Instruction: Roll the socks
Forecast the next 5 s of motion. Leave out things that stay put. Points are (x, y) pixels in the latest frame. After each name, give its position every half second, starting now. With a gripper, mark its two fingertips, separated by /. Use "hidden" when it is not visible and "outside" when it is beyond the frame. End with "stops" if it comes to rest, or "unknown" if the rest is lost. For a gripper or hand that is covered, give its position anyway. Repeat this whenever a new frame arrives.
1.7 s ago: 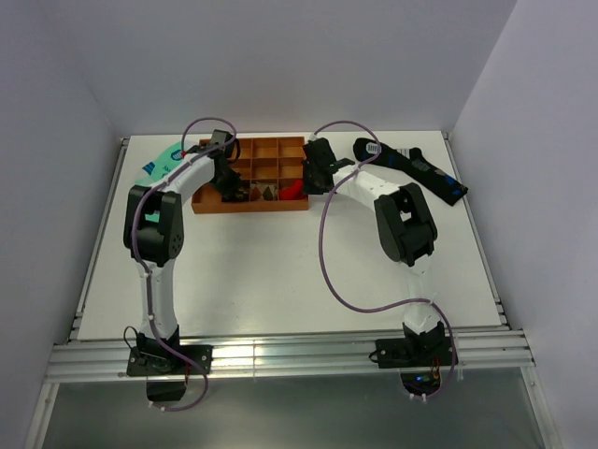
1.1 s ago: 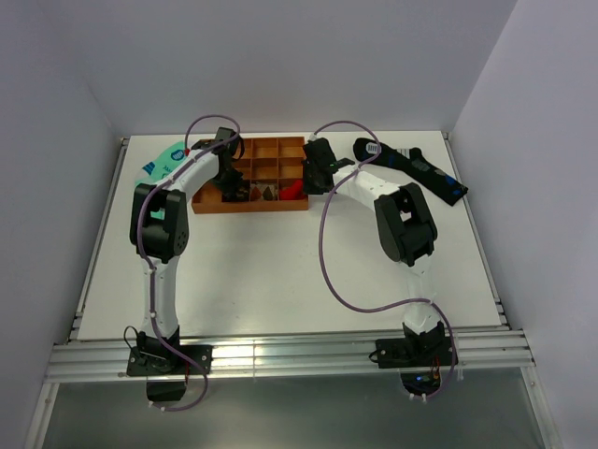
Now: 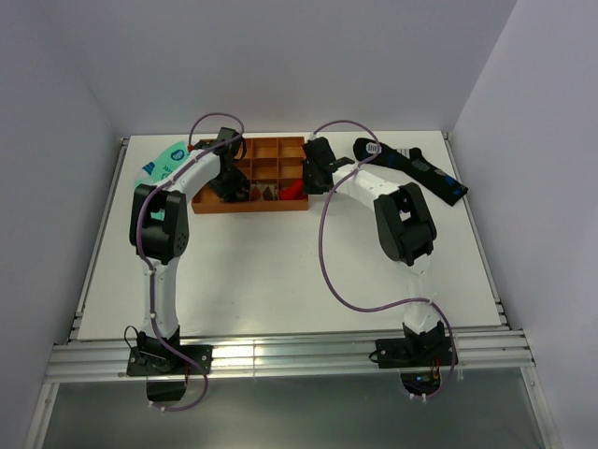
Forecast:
robot's left gripper: (228, 200)/(238, 190) (226, 199)/(237, 190) (226, 197)/(237, 188) (226, 196)/(238, 187) (225, 196)/(238, 186) (228, 194)/(237, 187) (229, 189)/(230, 188) (225, 194)/(225, 193) (230, 203)/(230, 203) (230, 203)/(231, 202) (226, 195)/(229, 193)

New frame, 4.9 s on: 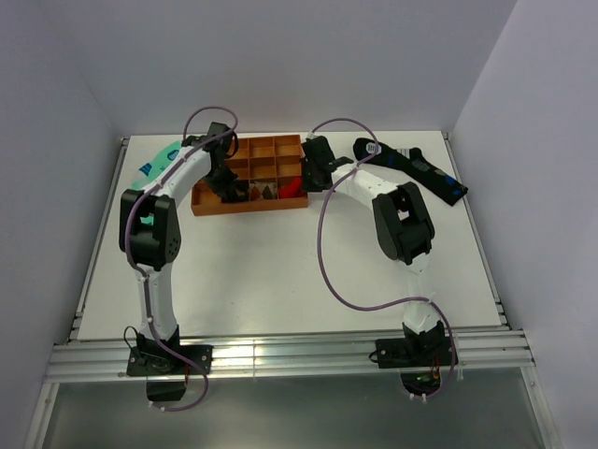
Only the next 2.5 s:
robot's left gripper: (226, 196)/(229, 194) (222, 188)/(227, 184) (213, 195)/(221, 190) (195, 207)/(207, 203) (188, 222)/(201, 220) (187, 225)/(202, 223)
robot's right gripper: (303, 190)/(305, 190) (303, 190)/(305, 190) (304, 192)/(310, 192) (304, 172)/(329, 176) (352, 194)/(381, 200) (372, 214)/(400, 221)

